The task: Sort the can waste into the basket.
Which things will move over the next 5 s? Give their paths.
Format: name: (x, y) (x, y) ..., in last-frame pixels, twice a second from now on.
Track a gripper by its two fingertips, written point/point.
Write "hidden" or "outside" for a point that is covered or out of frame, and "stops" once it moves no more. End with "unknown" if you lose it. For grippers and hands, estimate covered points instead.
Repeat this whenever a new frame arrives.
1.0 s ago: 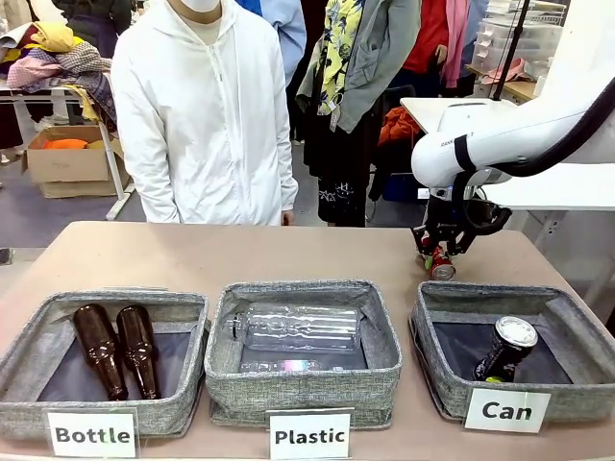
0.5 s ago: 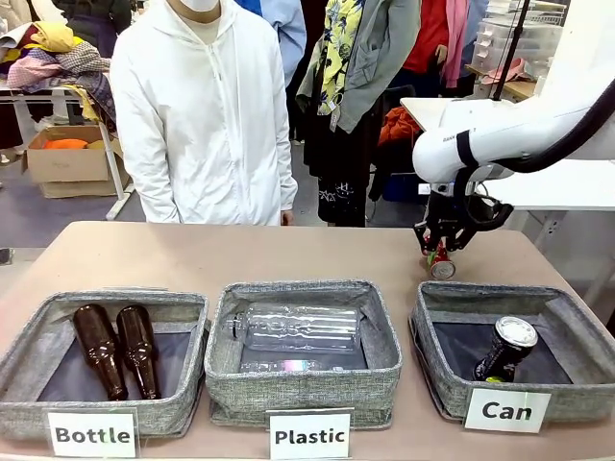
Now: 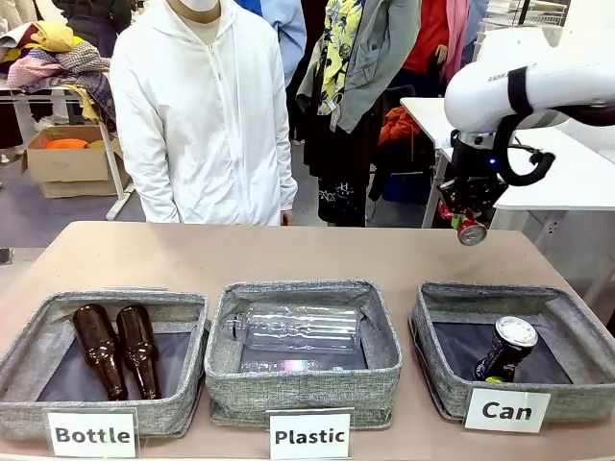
crushed red can: (462, 221) (499, 255) (543, 290) (557, 300) (535, 335) (530, 349) stops
robot's right gripper: (466, 226)/(456, 227) (502, 258)/(496, 262) (556, 301)/(561, 307) (559, 299)/(569, 316) (555, 295)/(567, 317) (550, 289)/(566, 317) (503, 266)/(509, 263) (494, 204)/(512, 163) (491, 211)/(505, 171) stops

